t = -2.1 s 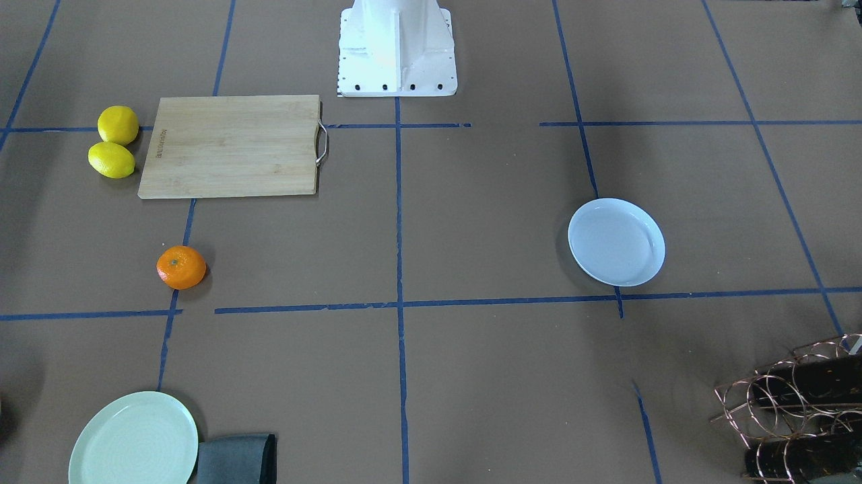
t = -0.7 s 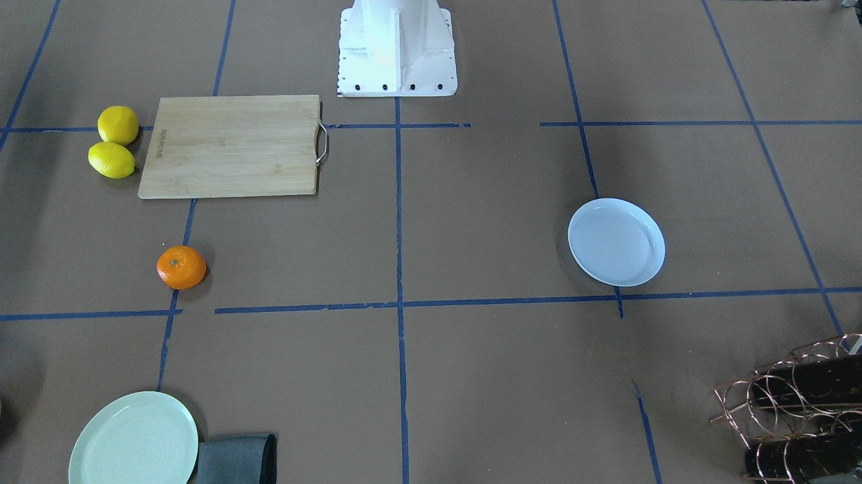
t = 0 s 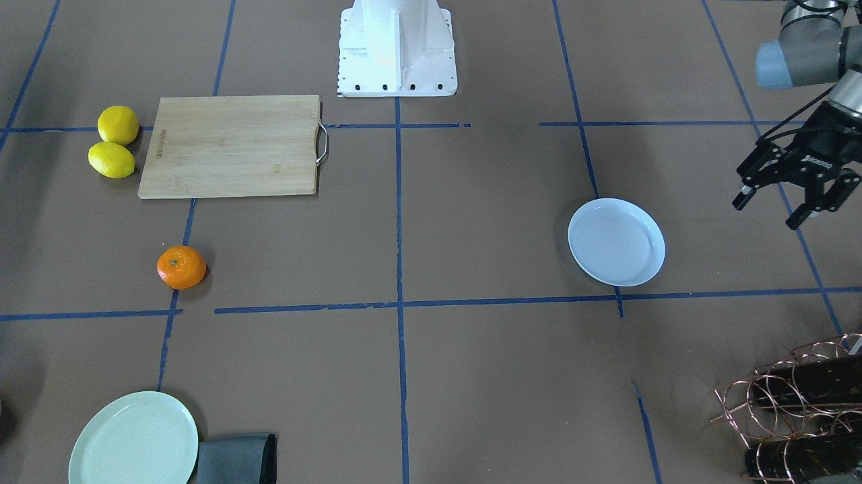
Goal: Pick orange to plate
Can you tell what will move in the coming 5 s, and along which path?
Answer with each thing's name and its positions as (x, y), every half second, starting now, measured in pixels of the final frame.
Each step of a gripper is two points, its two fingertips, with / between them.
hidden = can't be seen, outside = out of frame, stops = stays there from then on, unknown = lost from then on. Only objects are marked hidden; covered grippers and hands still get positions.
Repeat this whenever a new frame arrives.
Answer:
light blue plate: (617, 242) (617, 242) (617, 242) (615, 242) (601, 241) (523, 262) (430, 270) (392, 261) stops
robot's left gripper: (790, 227)/(739, 209) (707, 249)/(677, 247) (687, 249)/(659, 248) (669, 248)/(651, 248) (647, 243)/(646, 243) (585, 261)/(584, 260) (473, 267)/(472, 267) (436, 253)/(435, 253) (446, 251)/(430, 251) (546, 241)/(495, 231) (787, 230)/(728, 213)

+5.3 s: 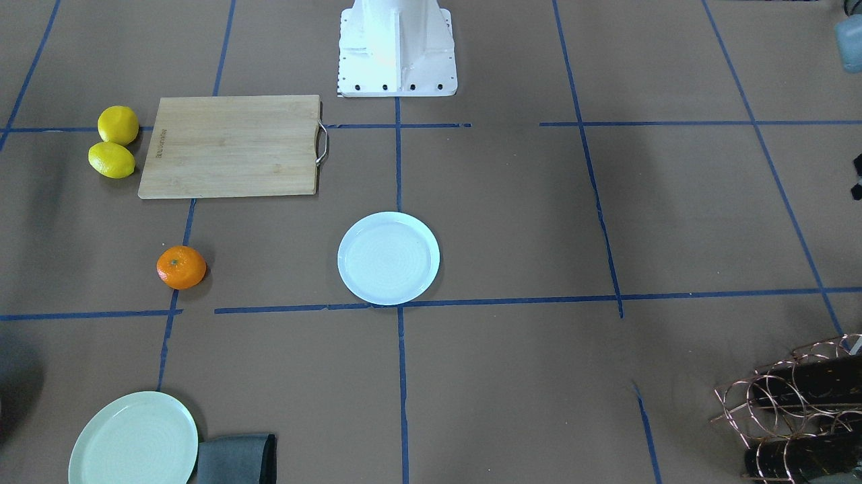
orange: (182, 268) (182, 268) (182, 268) (182, 268) (182, 268) (190, 268) (251, 269) (301, 267) (344, 265) (386, 263) (392, 262)
robot's left gripper: outside/(856, 195) outside stops
robot's right gripper: outside (64, 238)/(1, 262) (171, 247)/(114, 264) (201, 251)/(147, 265) (203, 259)/(151, 272) (211, 262)/(166, 274) (261, 266)/(219, 275) (363, 265)/(322, 268) (402, 265)/(364, 264) (411, 261)/(366, 259) (386, 273)/(333, 273)

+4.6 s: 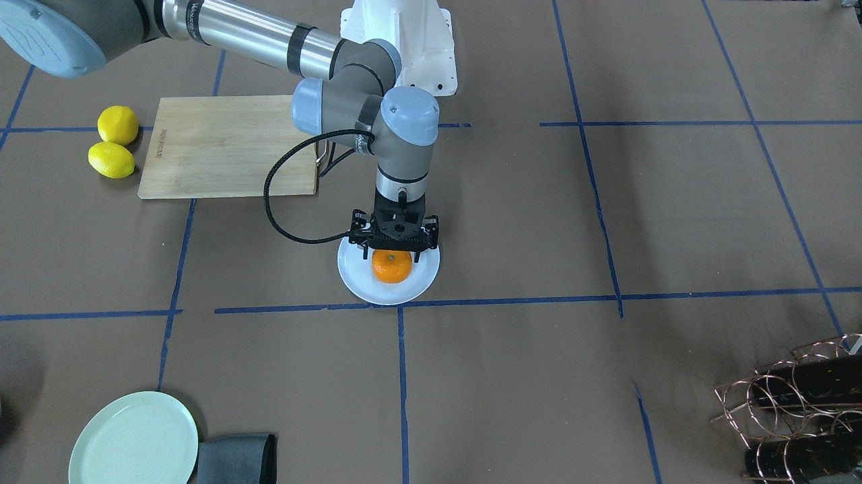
robot's right gripper: (412, 261)/(365, 258) (373, 274)/(318, 275) (191, 273)/(118, 291) outside outside outside stops

